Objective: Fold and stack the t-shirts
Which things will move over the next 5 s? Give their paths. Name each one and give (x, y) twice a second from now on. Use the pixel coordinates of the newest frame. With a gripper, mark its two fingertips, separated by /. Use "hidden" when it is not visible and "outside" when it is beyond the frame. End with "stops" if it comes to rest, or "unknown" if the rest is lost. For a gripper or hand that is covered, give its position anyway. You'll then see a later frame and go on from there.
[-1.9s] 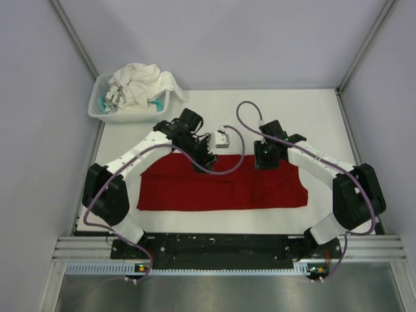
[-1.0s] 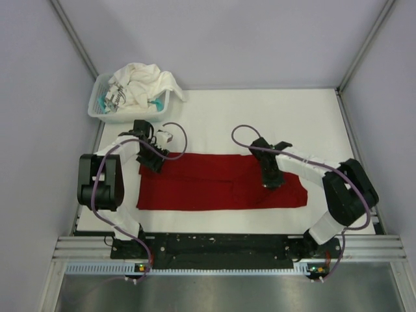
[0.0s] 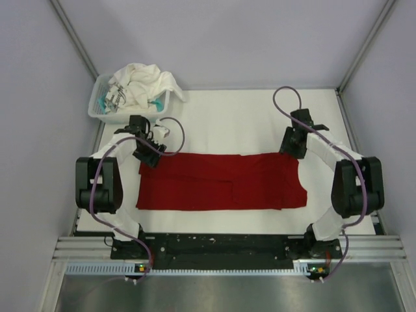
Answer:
red t-shirt: (221, 182) (220, 177) (221, 173) (220, 173) (220, 172) (223, 166) (222, 165) (222, 164) (233, 161) stops
robot's left gripper: (146, 160)/(156, 166) (142, 160)/(153, 166) (142, 160)/(152, 166) (133, 158)/(145, 164) (140, 156)/(142, 157) (143, 181)/(147, 184) (151, 160)/(156, 165) (156, 168)/(160, 172) (181, 201)/(182, 210) (182, 189)/(182, 201) (176, 197)/(172, 208)
robot's right gripper: (283, 153)/(293, 156) (291, 147)/(292, 147) (290, 139)/(292, 140) (293, 132)/(299, 134) (282, 183)/(283, 183) (289, 133)/(289, 133) (295, 138)/(299, 140) (299, 148)/(300, 148) (282, 109)/(285, 113) (274, 112)/(285, 115) (231, 217)/(228, 197)

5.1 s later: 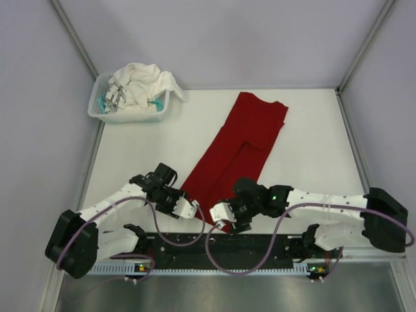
red t-shirt: (234, 161) (234, 161) (237, 162) (239, 156) (242, 148) (242, 145) (242, 143) (243, 141) (244, 138) (244, 141) (239, 162)
robot's left gripper: (177, 200)/(172, 210) (178, 205)/(178, 205) (186, 219)/(186, 219) (200, 193)/(200, 193) (212, 151)/(212, 151) (218, 141)/(218, 141) (215, 136)/(216, 137) (210, 121)/(216, 133) (208, 166)/(205, 180) (208, 170)/(208, 170) (196, 184)/(196, 184)
robot's right gripper: (231, 228)/(225, 212) (226, 223)/(226, 222) (236, 225)/(236, 225) (245, 198)/(245, 197) (258, 165)/(258, 165) (264, 153)/(264, 152) (263, 148)/(267, 142) (260, 146)/(267, 129) (261, 191)/(260, 177) (261, 182)/(261, 181) (259, 202)/(258, 202)

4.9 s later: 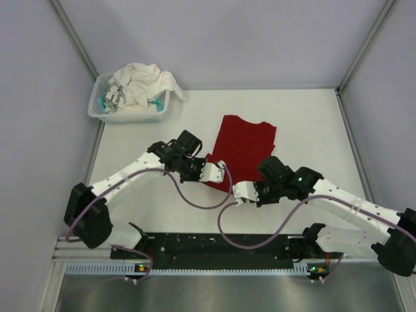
red t-shirt: (240, 156) (235, 164) (230, 163) (231, 157) (233, 152) (233, 152) (235, 152) (248, 148) (285, 131) (309, 118) (318, 114)
robot's left gripper: (199, 179)/(199, 179) (191, 187)/(191, 187) (202, 143)/(202, 143) (204, 131)/(204, 131) (204, 118)/(209, 122) (199, 128)/(206, 133) (196, 146)/(203, 152) (188, 140)/(196, 146) (179, 142)/(186, 147) (173, 138)/(181, 143) (171, 139)/(180, 144)
robot's right gripper: (259, 197)/(259, 196) (258, 194)/(258, 193) (262, 151)/(262, 151) (261, 137)/(261, 137) (264, 133)/(268, 130) (261, 134)/(279, 133) (257, 154)/(258, 154) (274, 144)/(274, 144) (309, 124)/(310, 124) (337, 115)/(338, 116) (340, 106)/(356, 108)

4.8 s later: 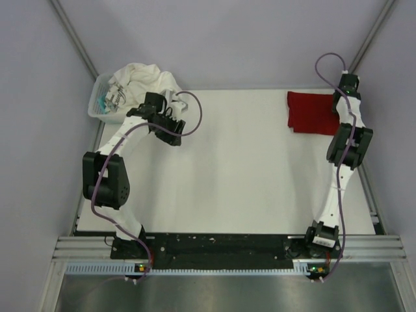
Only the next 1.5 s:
robot's left gripper: (172, 139)/(180, 144) (168, 137)/(176, 143) (156, 154)/(169, 161) (149, 153)/(168, 159)
robot's right gripper: (339, 112)/(346, 113) (334, 89)/(355, 91) (274, 127)/(294, 127) (284, 155)/(306, 155)

